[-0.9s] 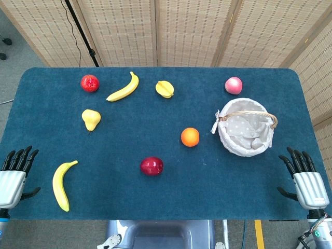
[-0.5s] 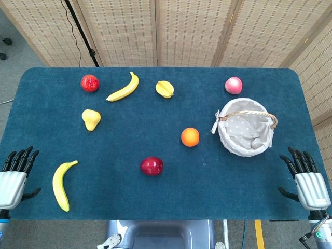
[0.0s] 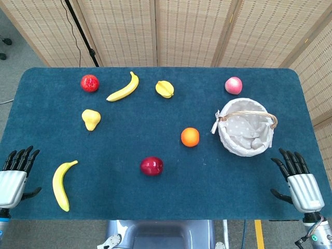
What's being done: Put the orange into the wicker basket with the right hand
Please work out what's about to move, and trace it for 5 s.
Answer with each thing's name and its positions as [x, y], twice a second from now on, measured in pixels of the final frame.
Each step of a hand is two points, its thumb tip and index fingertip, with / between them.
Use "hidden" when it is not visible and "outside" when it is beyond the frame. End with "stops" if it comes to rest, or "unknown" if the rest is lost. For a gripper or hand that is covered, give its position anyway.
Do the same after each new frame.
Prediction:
orange: [190, 137] [190, 137] [190, 137] [190, 137] [190, 137] [192, 143] [192, 146] [201, 141] [214, 138] [227, 142] [237, 146]
right robot hand: [271, 189]/[271, 158] [242, 198]/[234, 169] [215, 186]/[203, 158] [197, 169]/[185, 141] [186, 158]/[176, 131] [185, 153]/[181, 138] [185, 154]/[181, 143] [193, 149]/[190, 138] [205, 146]/[202, 134] [218, 149]/[216, 137] [228, 153]/[226, 141]

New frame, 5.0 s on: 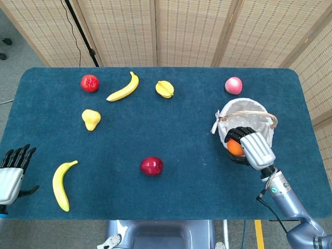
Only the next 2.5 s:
orange: [237, 146] [241, 135] [251, 133] [251, 135] [240, 122] [243, 127]
right robot hand: [228, 153]/[226, 141] [231, 142]/[230, 131] [240, 139]/[240, 128] [248, 148]/[246, 127] [255, 158]/[252, 132] [271, 176]/[270, 150]

